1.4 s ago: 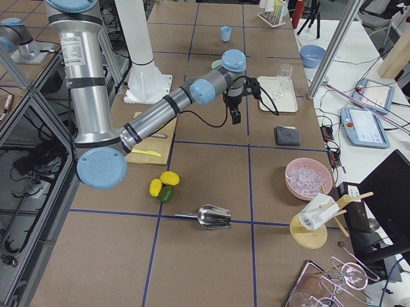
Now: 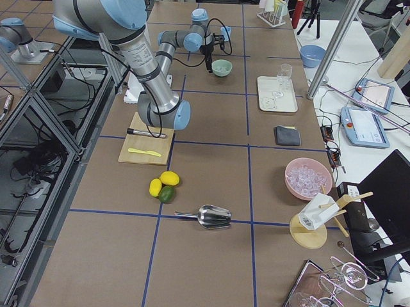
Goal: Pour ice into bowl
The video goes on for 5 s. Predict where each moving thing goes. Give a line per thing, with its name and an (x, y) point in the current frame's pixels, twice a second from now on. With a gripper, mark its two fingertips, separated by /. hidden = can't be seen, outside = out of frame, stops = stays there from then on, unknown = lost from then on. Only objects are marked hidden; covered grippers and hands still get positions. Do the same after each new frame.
light green bowl: (222, 67) (222, 67) (222, 67) (221, 67) (221, 67) (222, 72) (226, 85) (229, 99) (229, 118) (223, 142) hidden
robot's right gripper: (211, 62)/(211, 73) (216, 60)/(216, 69) (222, 65)/(222, 73) (223, 71)/(223, 78) (222, 75)/(222, 76) (222, 69)/(222, 70) (228, 67)/(229, 67) (234, 90)/(234, 91) (231, 127)/(231, 128) (223, 158)/(223, 158) (222, 172)/(222, 173)

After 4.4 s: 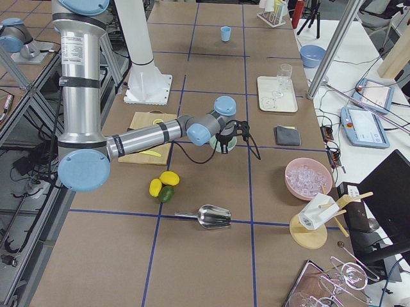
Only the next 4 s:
light green bowl: (223, 142) hidden hidden hidden hidden (218, 160) stops
robot's right gripper: (224, 152)/(224, 152) (222, 171)/(222, 172) (224, 172)/(224, 177) (230, 177)/(234, 194) (225, 197)/(229, 219) (221, 202)/(224, 225) stops

